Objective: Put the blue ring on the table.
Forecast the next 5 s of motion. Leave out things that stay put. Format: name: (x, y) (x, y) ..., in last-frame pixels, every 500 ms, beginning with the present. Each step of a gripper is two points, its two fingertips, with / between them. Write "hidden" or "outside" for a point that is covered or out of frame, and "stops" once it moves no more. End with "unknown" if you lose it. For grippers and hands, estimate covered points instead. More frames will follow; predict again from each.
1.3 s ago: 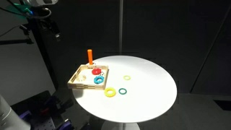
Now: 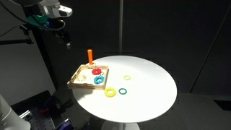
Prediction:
gripper: (69, 49)/(61, 44) (79, 57)/(73, 52) (88, 60)/(80, 56) (89, 61)/(82, 56) (94, 63)/(88, 59) (96, 70)/(90, 65) (97, 76)/(91, 72) (100, 78)/(93, 74) (99, 78)/(93, 74) (99, 78)/(92, 75) (98, 78)/(96, 77)

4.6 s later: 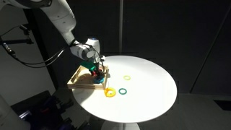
blue ring: (99, 80) (102, 76) (105, 72) (108, 70) (110, 76) (110, 82) (109, 88) (108, 91) (108, 92) stops
gripper: (98, 79)/(93, 76) (98, 78)/(96, 77) (102, 70)/(99, 69) (107, 70)/(105, 69) (110, 76)/(107, 75) (109, 83)/(107, 81) (107, 88)/(105, 86) (108, 91)/(105, 88) (109, 91)/(103, 85) (102, 85)/(96, 80) (97, 76)/(92, 70)

